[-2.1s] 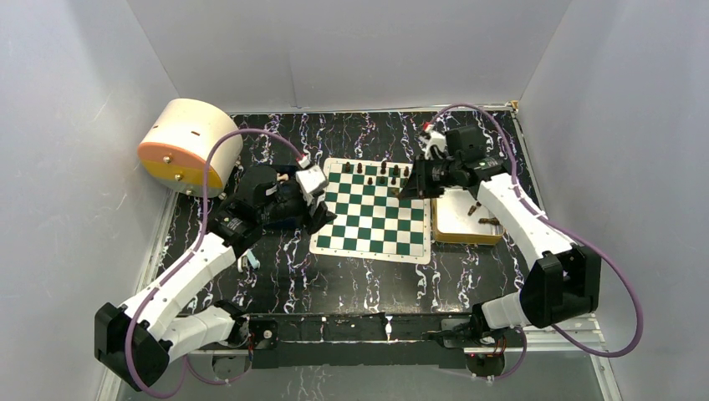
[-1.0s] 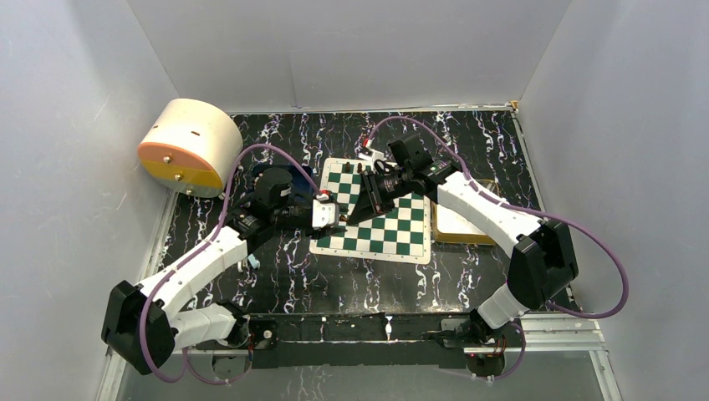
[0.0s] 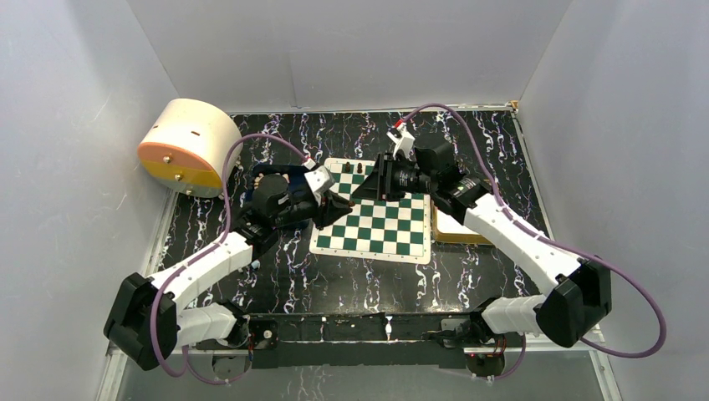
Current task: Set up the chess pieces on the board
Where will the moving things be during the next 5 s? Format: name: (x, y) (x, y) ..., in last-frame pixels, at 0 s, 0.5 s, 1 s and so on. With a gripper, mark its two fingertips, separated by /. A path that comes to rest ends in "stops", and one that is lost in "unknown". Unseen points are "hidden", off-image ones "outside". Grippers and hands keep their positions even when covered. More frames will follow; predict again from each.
dark brown chess rook: (352, 203) (353, 200) (352, 200) (364, 193) (396, 176) (418, 169) stops
robot's left gripper: (350, 204)/(353, 209) (353, 198)/(356, 202) (353, 200)/(355, 204) (344, 197)/(357, 218) (319, 198)/(342, 217) (302, 213)/(328, 229) (295, 208)/(322, 224) stops
robot's right gripper: (353, 193)/(360, 193) (352, 197)/(358, 197) (353, 196)/(355, 197) (361, 192)/(364, 192) (399, 168)/(402, 168) (419, 164)/(422, 164) stops

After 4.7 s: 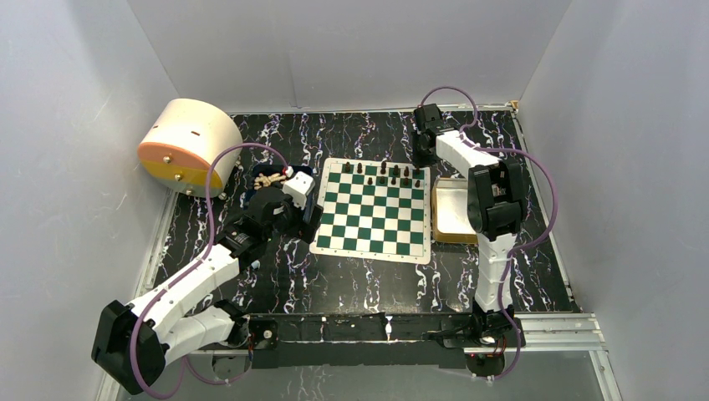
robot's left gripper: (293, 206)/(320, 222) (292, 206)/(320, 222) (292, 206)/(320, 222) (290, 206)/(319, 220) (290, 210)/(320, 220) (288, 205)/(318, 215) (287, 205)/(317, 214) (287, 205)/(316, 215) (287, 205)/(316, 214) (281, 206)/(310, 212) (266, 203)/(296, 209)
robot's right gripper: (418, 166)/(421, 166) (419, 168)/(422, 168) (414, 167)/(424, 167) (433, 160)/(445, 162) (473, 193)/(483, 196) (481, 194)/(490, 198) (481, 198)/(484, 199) (485, 188)/(488, 189) (459, 172)/(462, 172) (392, 189)/(395, 189) (355, 205)/(357, 204)

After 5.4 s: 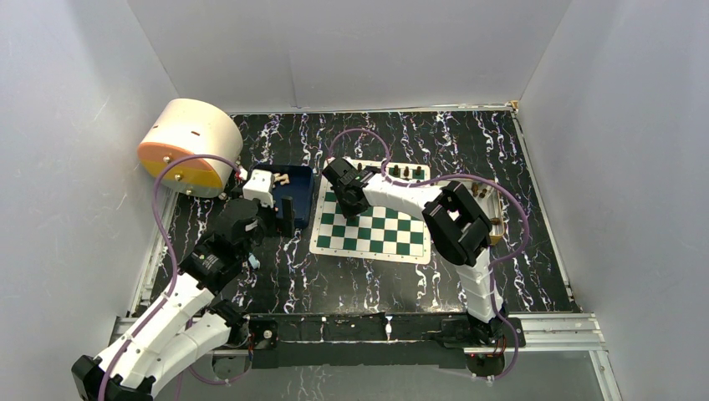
robot's left gripper: (263, 204)/(294, 210) (266, 206)/(296, 211) (298, 193)/(317, 196) (332, 212)/(342, 214) (347, 212)/(355, 215) (352, 215)/(356, 216) (355, 210)/(359, 211) (358, 210)/(366, 213) (357, 212)/(363, 215) (358, 208)/(361, 209) (345, 174)/(349, 175)
robot's right gripper: (350, 214)/(355, 212) (347, 214)/(358, 210) (367, 216)/(380, 211) (387, 222)/(400, 219) (391, 226)/(404, 223) (392, 225)/(405, 222) (394, 228)/(407, 225) stops

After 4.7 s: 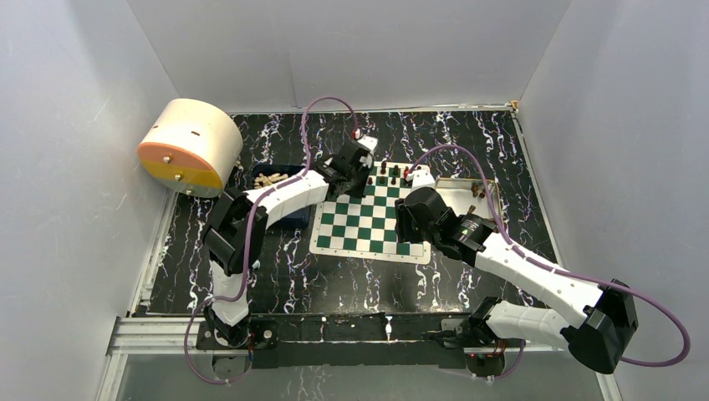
robot's left gripper: (358, 189)/(362, 190) (341, 175)/(345, 176) (344, 171)/(348, 172) (345, 175)/(348, 176) (342, 174)/(352, 176) (325, 155)/(346, 160) (295, 186)/(325, 195) (281, 205)/(311, 215) stops
robot's right gripper: (396, 228)/(410, 225) (399, 230)/(412, 227) (400, 230)/(414, 227) (402, 230)/(416, 227) (402, 230)/(416, 227) (401, 223)/(417, 221) (440, 198)/(455, 200) (474, 186)/(485, 189) (483, 184)/(492, 187) stops

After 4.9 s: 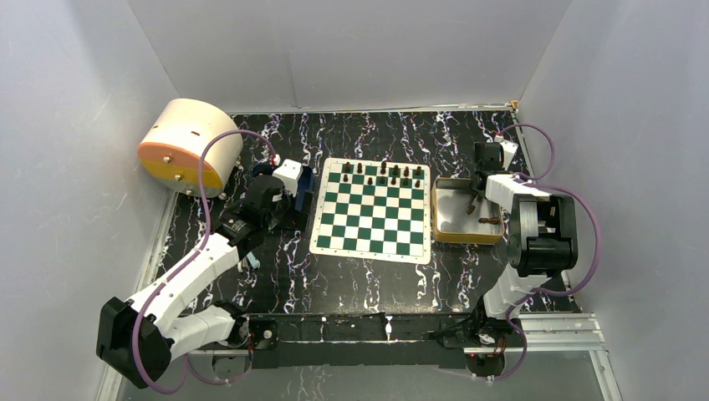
dark brown chess rook: (483, 194) (483, 194) (483, 194) (483, 194) (486, 192) (487, 193) hidden hidden hidden hidden (348, 230)
robot's left gripper: (277, 202)/(308, 212) (277, 202)/(308, 212) (277, 202)/(308, 212) (277, 202)/(308, 212) (277, 202)/(308, 213) (276, 202)/(307, 212) (275, 202)/(306, 212) (273, 204)/(304, 212) (267, 203)/(299, 207) (250, 206)/(283, 208) (249, 206)/(282, 208)
robot's right gripper: (482, 187)/(489, 190) (488, 189)/(492, 191) (486, 188)/(490, 190) (487, 186)/(491, 188) (494, 183)/(498, 185) (496, 191)/(500, 193) (491, 186)/(494, 187) (451, 168)/(455, 169) (383, 194)/(387, 194) (353, 223)/(356, 221) (343, 226)/(350, 222)

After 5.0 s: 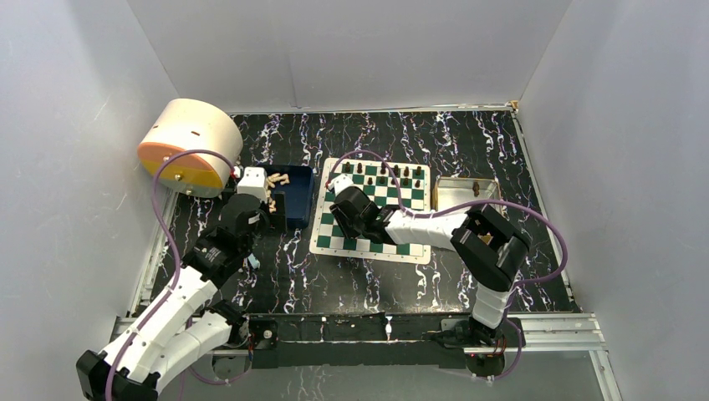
dark brown chess rook: (348, 230) (348, 230) (348, 230) (348, 230) (348, 230) (348, 230) hidden hidden hidden (334, 169) (336, 167)
robot's left gripper: (249, 206)/(282, 208) (266, 203)/(295, 207) (306, 206)/(326, 209) (335, 219)/(348, 223) (342, 221)/(352, 225) (344, 226)/(352, 229) (347, 225)/(351, 227) (340, 189)/(345, 191) (328, 175)/(332, 176) (329, 163)/(333, 164) (333, 164)/(336, 165)
robot's right gripper: (343, 227)/(351, 222) (344, 223)/(362, 214) (364, 236)/(393, 226) (381, 235)/(411, 227) (387, 239)/(418, 232) stops

